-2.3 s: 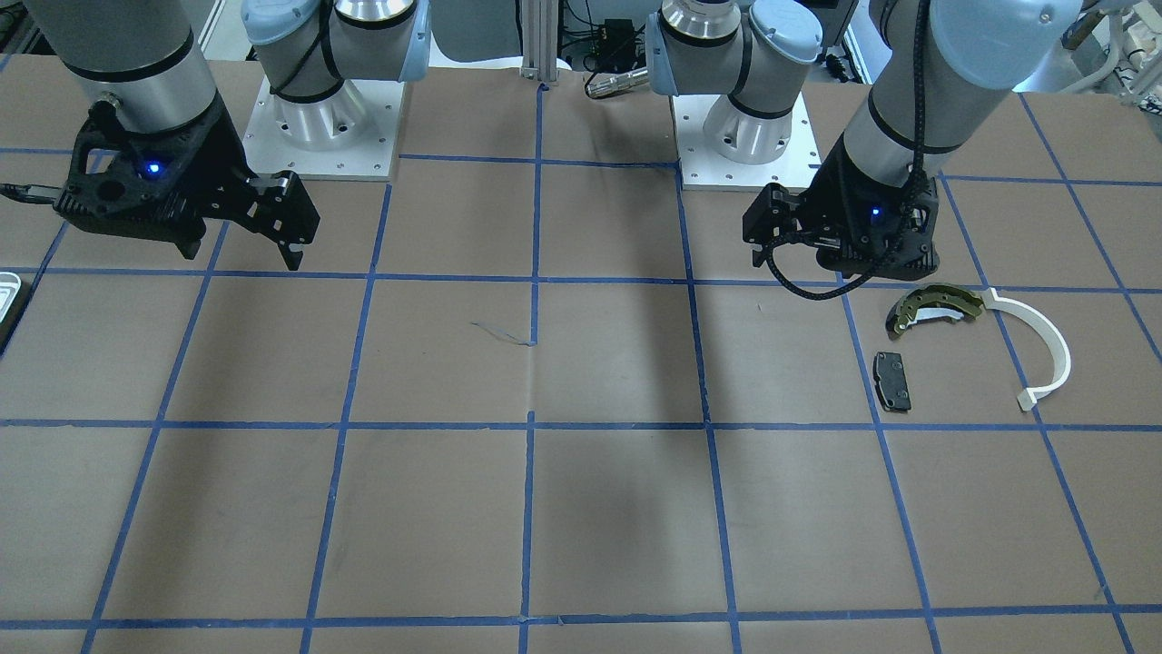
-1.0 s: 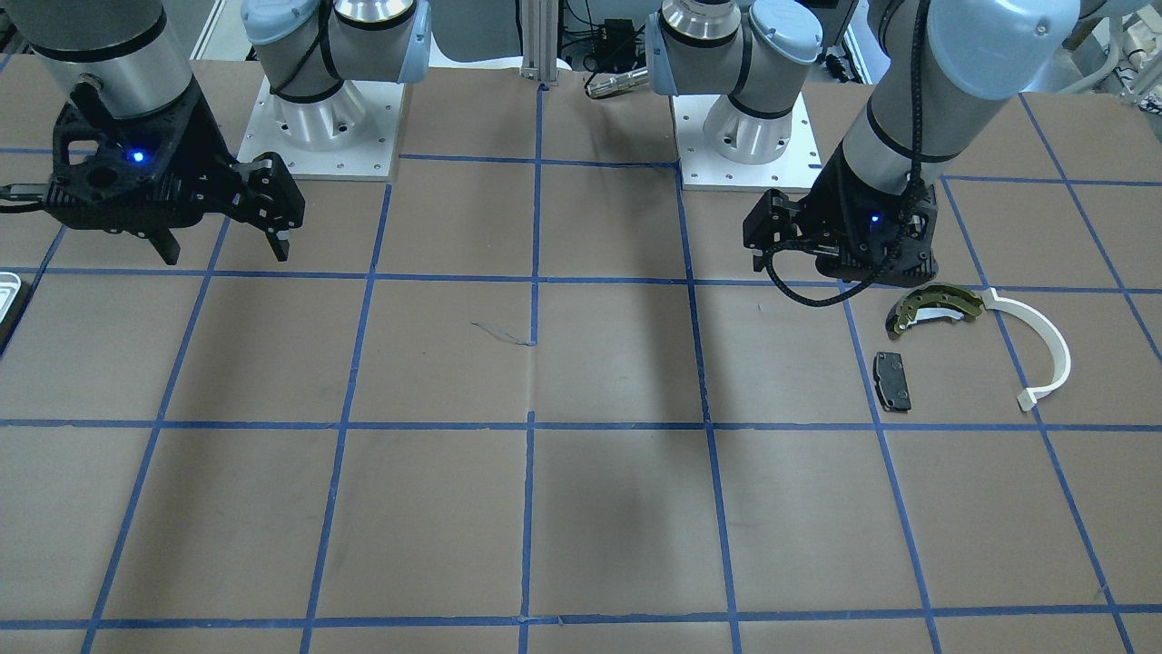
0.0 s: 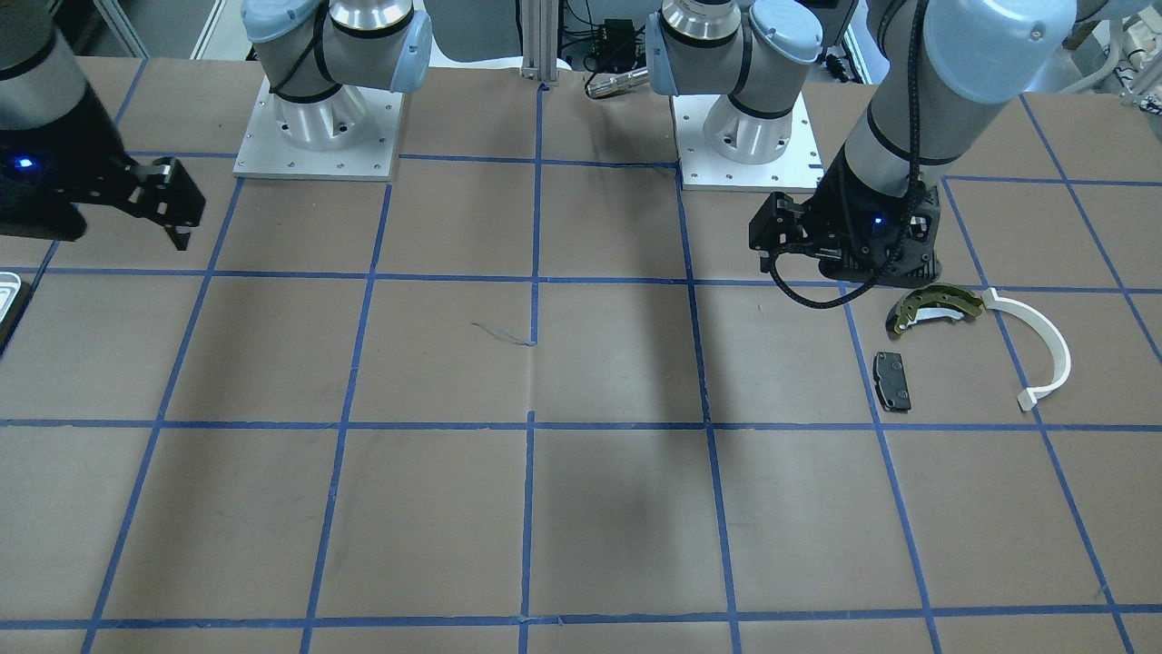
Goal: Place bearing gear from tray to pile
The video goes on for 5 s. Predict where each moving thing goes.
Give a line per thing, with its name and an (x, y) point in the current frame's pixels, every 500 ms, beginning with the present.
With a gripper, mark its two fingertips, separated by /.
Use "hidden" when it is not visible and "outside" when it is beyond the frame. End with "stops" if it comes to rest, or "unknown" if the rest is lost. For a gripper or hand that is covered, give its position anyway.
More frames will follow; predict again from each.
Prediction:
robot's right gripper: (180, 241)/(78, 232) (15, 258)/outside outside outside outside outside outside stops

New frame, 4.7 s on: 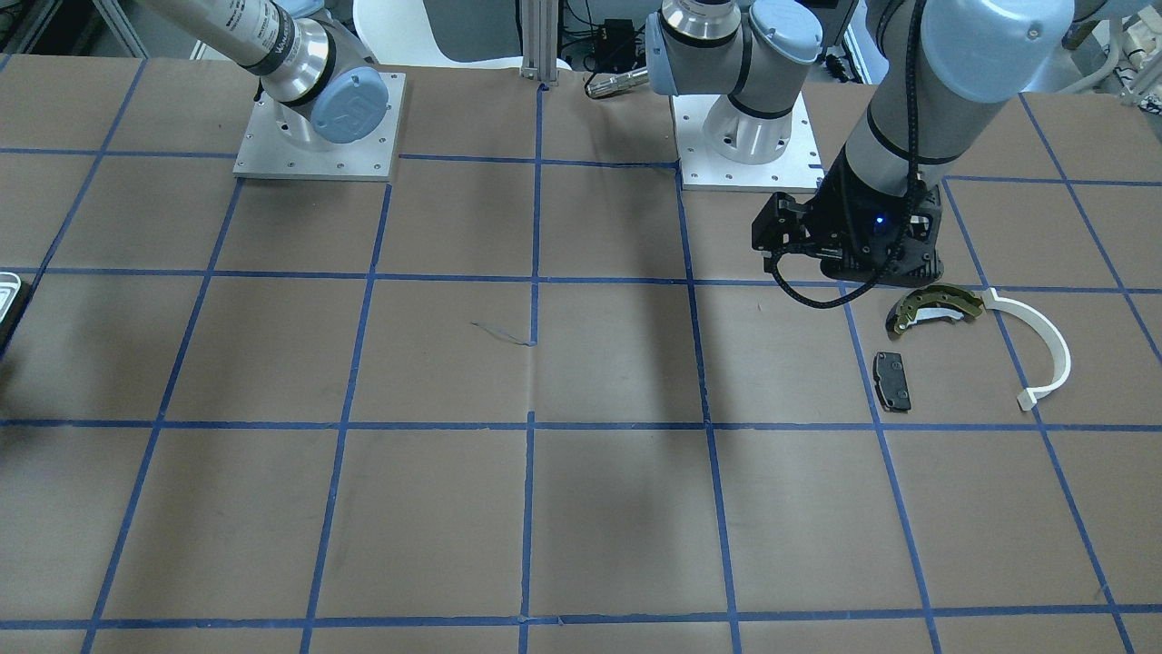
robot's left gripper: (850, 275)/(769, 267) (848, 276)/(767, 267) (844, 274)/(764, 265) (844, 276)/(764, 268) (844, 276)/(764, 268) (855, 276)/(774, 268) (854, 276)/(772, 269) (842, 286)/(762, 277) (843, 291)/(763, 282) (839, 300)/(760, 293) (759, 321)/(686, 317)
robot's right gripper: outside outside outside outside outside (8, 335)/outside (266, 350)/(245, 353) (488, 337)/(470, 338) (568, 339)/(551, 341) (545, 350)/(490, 357) (347, 349)/(266, 351)

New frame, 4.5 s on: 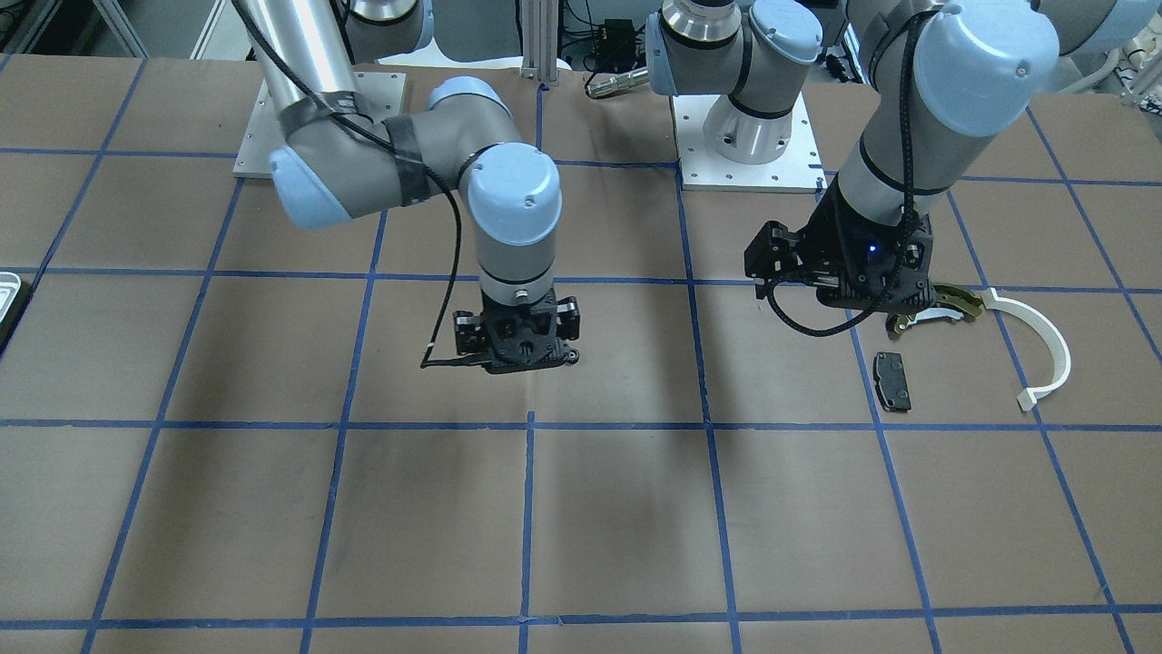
robot's left gripper: (838, 301)/(759, 294) (756, 322)/(683, 317) (658, 333)/(592, 331) (609, 352)/(547, 349) (596, 360)/(553, 358) (595, 356)/(557, 355) (586, 357)/(566, 356) (599, 362)/(584, 362) (717, 365)/(698, 364) (891, 367)/(872, 366) (979, 368)/(963, 367)
robot's right gripper: (542, 350)/(485, 357) (340, 349)/(259, 350) (109, 349)/(30, 339) outside outside outside outside outside outside outside (145, 334)/(126, 333)

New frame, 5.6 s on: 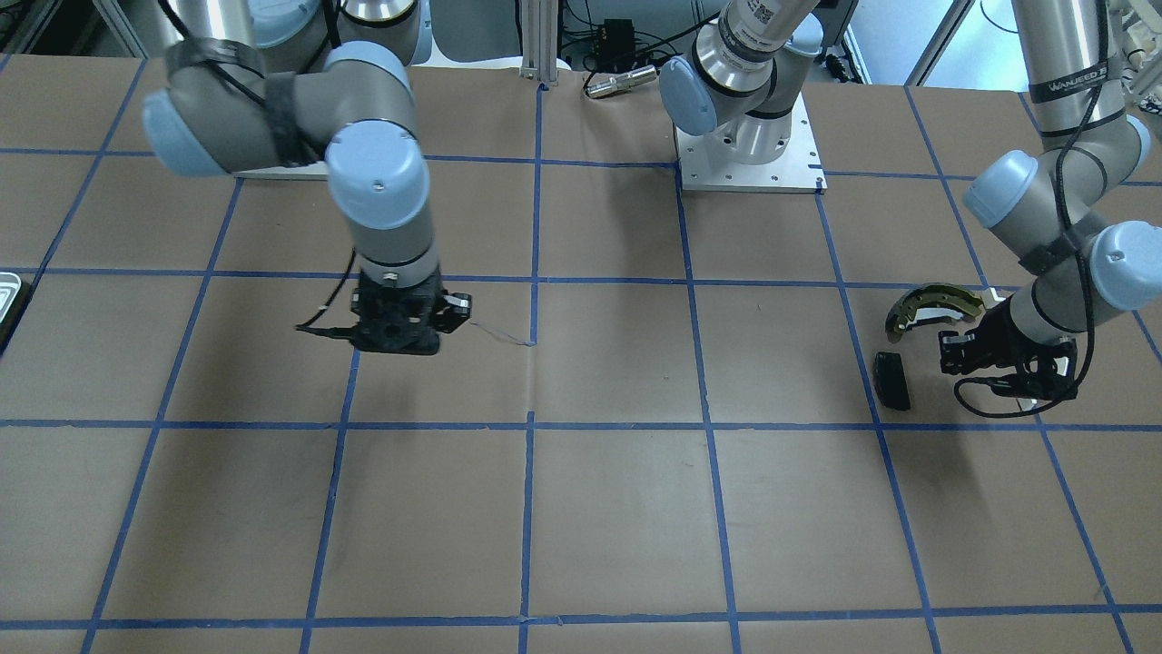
robot's left gripper: (958, 369)/(943, 368) (957, 364)/(933, 363) (989, 367)/(930, 363) (990, 388)/(920, 382) (852, 394)/(777, 391) (686, 373)/(616, 366) (634, 370)/(571, 362) (618, 369)/(562, 360) (608, 360)/(562, 352) (603, 358)/(567, 352) (595, 359)/(580, 356)
robot's right gripper: (432, 337)/(414, 336) (565, 337)/(549, 339) (586, 349)/(544, 357) (468, 361)/(392, 372) (345, 303)/(254, 310) (317, 255)/(218, 261) (317, 223)/(221, 228) (299, 219)/(199, 222) (302, 223)/(202, 222) (319, 226)/(221, 229) (317, 237)/(219, 240)

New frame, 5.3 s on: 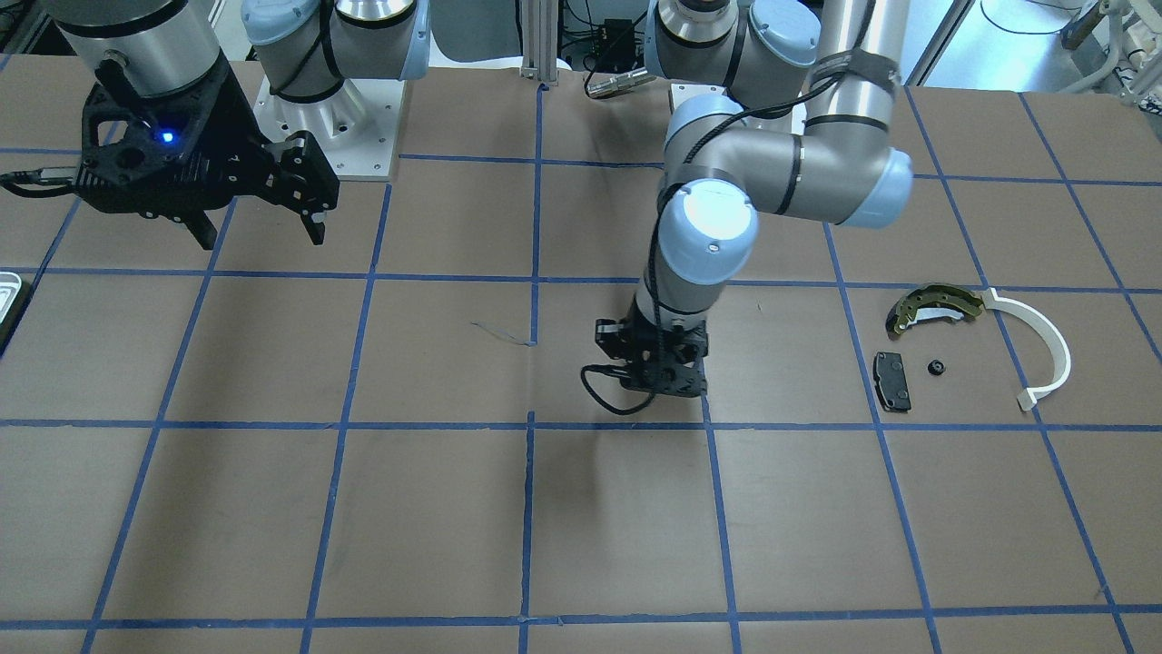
robot's left gripper: (647, 368)/(630, 366) (831, 383)/(812, 381) (983, 367)/(965, 365) (1022, 365)/(1006, 363) (988, 372)/(973, 370) (970, 370)/(956, 369) (967, 370)/(953, 368) (965, 369)/(951, 367) (963, 369)/(948, 367) (965, 369)/(946, 366) (1004, 372)/(948, 365)

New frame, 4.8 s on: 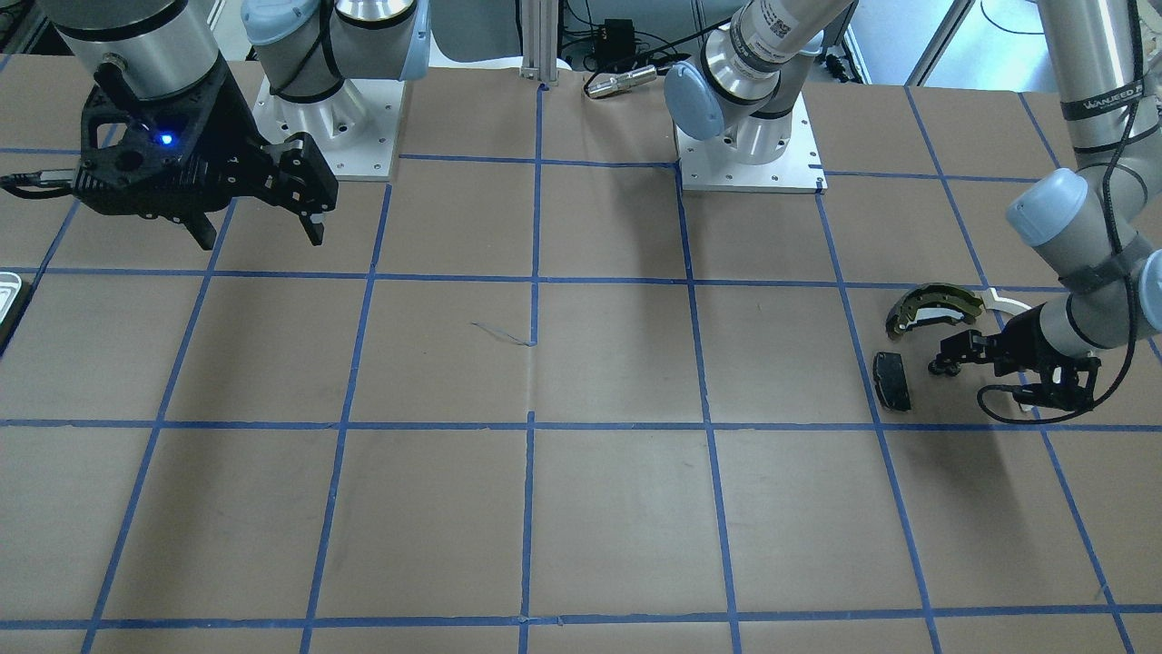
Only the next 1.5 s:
robot's left gripper: (985, 370)/(941, 364) (1018, 375)/(958, 370) (1001, 376)/(926, 369) (870, 304)/(788, 299)

